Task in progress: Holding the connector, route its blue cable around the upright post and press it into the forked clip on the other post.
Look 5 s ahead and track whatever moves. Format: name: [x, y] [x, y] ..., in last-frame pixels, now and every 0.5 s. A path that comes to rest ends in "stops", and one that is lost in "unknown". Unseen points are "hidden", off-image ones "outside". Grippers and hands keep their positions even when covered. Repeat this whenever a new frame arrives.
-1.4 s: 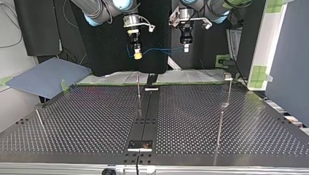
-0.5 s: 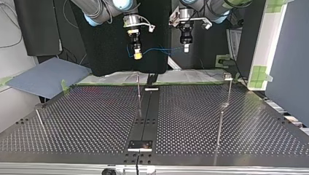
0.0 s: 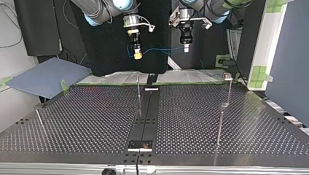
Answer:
yellow connector: [138, 56] [138, 56] [138, 56] [138, 56] [138, 56] [138, 56] [138, 56] [138, 56] [138, 56] [143, 51] [147, 47]
robot's right gripper: [138, 56] [138, 56] [138, 56] [138, 56] [138, 56] [138, 56] [138, 56] [138, 56] [138, 56] [142, 51] [148, 46]

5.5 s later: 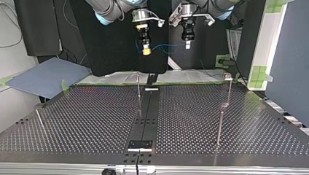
yellow connector: [147, 51] [143, 58] [139, 66] [140, 76] [144, 86] [149, 93] [150, 103] [152, 110] [155, 117] [158, 119] [160, 117]
blue cable: [172, 48] [173, 52] [177, 61] [183, 70] [191, 78] [201, 86] [207, 96] [209, 107] [212, 119] [212, 123] [211, 122]
robot's left gripper: [187, 47] [191, 55] [197, 65] [204, 74] [219, 81] [236, 90] [247, 102] [260, 119] [262, 135] [263, 140] [253, 136]
robot's right gripper: [147, 51] [144, 58] [140, 67] [140, 76] [145, 86] [150, 93] [151, 103] [153, 113] [157, 117] [160, 117] [161, 115]

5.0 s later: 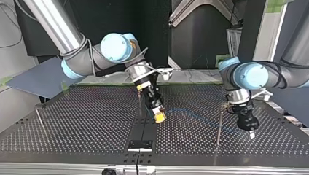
yellow connector: [160, 117] [160, 116] [158, 114] [159, 112] [155, 105] [148, 97] [137, 91] [118, 86] [102, 80] [96, 68] [100, 56]
blue cable: [211, 122] [211, 122] [209, 121] [207, 120] [204, 119] [200, 117] [195, 116] [191, 114] [186, 111] [183, 108] [182, 104]
robot's left gripper: [253, 136] [250, 135] [245, 132] [236, 127] [235, 127] [234, 127] [231, 127] stops
robot's right gripper: [161, 115] [161, 113] [159, 112] [160, 109] [159, 102] [149, 95] [137, 89] [118, 84] [103, 79] [97, 67] [102, 52]

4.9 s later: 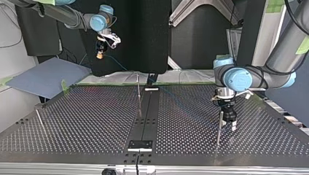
yellow connector: [99, 56] [104, 55] [111, 52] [115, 44] [116, 43] [115, 46] [110, 51] [105, 57] stops
blue cable: [182, 105] [183, 100] [185, 99] [186, 97] [188, 96] [189, 95] [188, 94] stops
robot's right gripper: [101, 55] [105, 54] [111, 50] [115, 44] [116, 41] [116, 45] [112, 46] [106, 56] [104, 60] [106, 57] [106, 57]

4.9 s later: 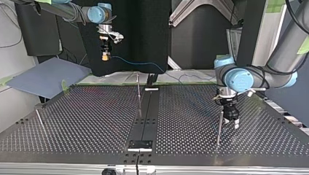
robot's left gripper: [233, 124] [240, 118] [251, 111] [268, 127] [280, 136] [272, 123] [236, 109] [220, 103] [221, 107] [227, 106] [232, 104]

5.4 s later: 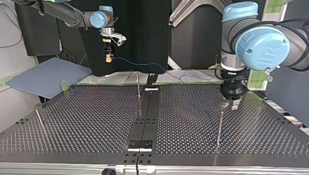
robot's left gripper: [231, 103] [230, 104] [224, 108] [213, 100] [204, 95] [205, 102] [204, 105] [200, 104] [208, 104] [207, 108] [213, 114]

